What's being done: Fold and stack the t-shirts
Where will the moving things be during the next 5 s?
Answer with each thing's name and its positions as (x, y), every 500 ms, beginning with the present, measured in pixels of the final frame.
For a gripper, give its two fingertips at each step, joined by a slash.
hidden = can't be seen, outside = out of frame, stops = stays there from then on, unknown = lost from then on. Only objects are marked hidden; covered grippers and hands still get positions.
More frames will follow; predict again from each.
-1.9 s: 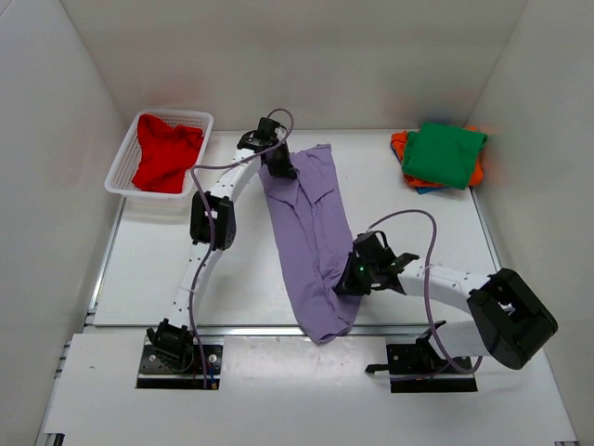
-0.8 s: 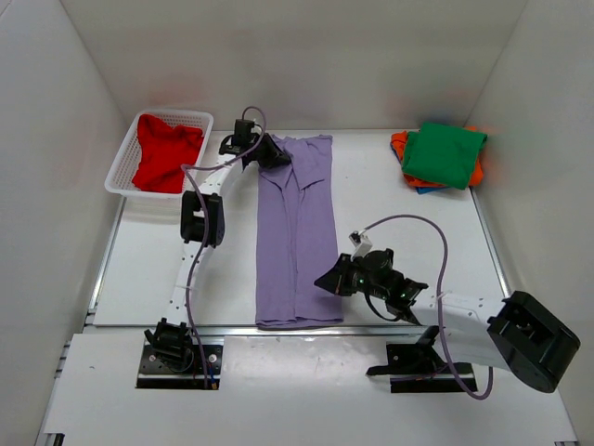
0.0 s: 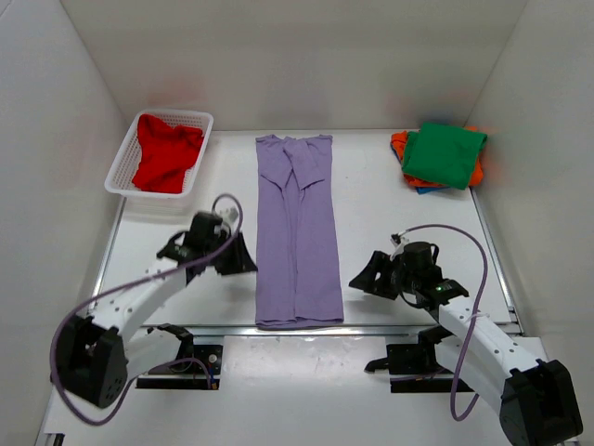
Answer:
purple t-shirt: (297, 234) (297, 234) (297, 234) (297, 227) (296, 211) (296, 199) stops
robot's left gripper: (250, 269)/(257, 267) (246, 307)/(252, 305) (257, 310)/(262, 309) (262, 303)/(262, 303) (257, 247)/(257, 247) (262, 202)/(262, 202) (249, 203)/(254, 198) (262, 247)/(269, 242) (258, 250)/(268, 243) (262, 254)/(269, 249) (253, 256)/(264, 249)
robot's right gripper: (350, 284)/(363, 289) (335, 310)/(347, 314) (332, 314)/(338, 317) (337, 310)/(338, 310) (331, 249)/(332, 250) (329, 197)/(331, 198) (335, 197)/(346, 204) (328, 248)/(340, 257) (327, 241)/(338, 249) (330, 242)/(337, 248) (332, 245)/(336, 248)

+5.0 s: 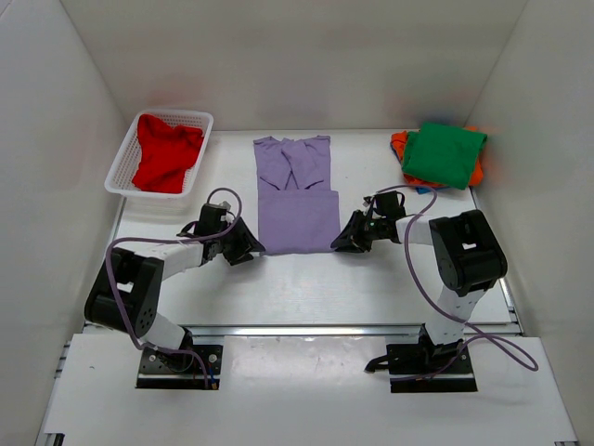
purple t-shirt: (296, 196) (296, 196) (293, 214) (299, 234) (302, 232) (303, 214) (303, 214) (324, 199) (378, 168) (427, 161) (437, 149)
robot's left gripper: (253, 256)/(264, 249) (269, 248)/(269, 248) (260, 279)/(260, 279) (258, 310)/(258, 310) (262, 227)/(262, 227) (267, 176)/(272, 171) (236, 192)/(239, 189) (241, 221)/(244, 219) (241, 225)/(244, 223) (243, 229)/(246, 226) (245, 231)/(249, 229)
robot's right gripper: (332, 245)/(336, 248) (334, 247)/(336, 248) (335, 281)/(336, 281) (341, 317)/(343, 318) (343, 233)/(344, 234) (347, 181)/(360, 191) (321, 211)/(338, 221) (343, 200)/(347, 200) (392, 153)/(395, 152) (445, 145)/(449, 145) (458, 128)/(462, 128)

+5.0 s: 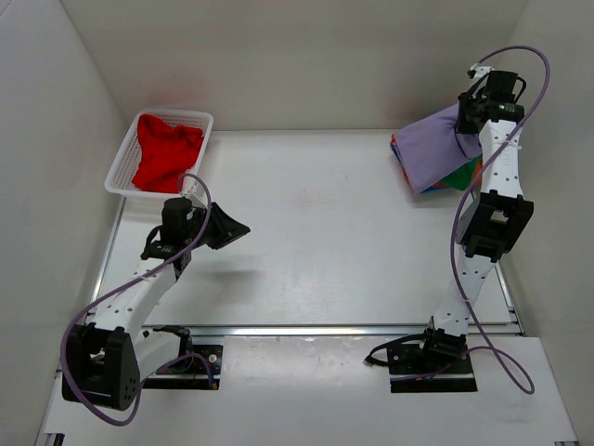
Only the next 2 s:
purple t-shirt: (437, 148) (440, 155) (443, 155) (443, 159) (445, 160)
robot's left gripper: (245, 231)/(249, 229) (247, 234)/(250, 232) (246, 235)/(250, 233) (246, 239)/(254, 234) (240, 244)/(259, 238)
robot's right gripper: (458, 128)/(462, 128) (467, 136)/(472, 136) (477, 134)/(481, 135) (466, 120)/(500, 128) (406, 177)/(446, 182)

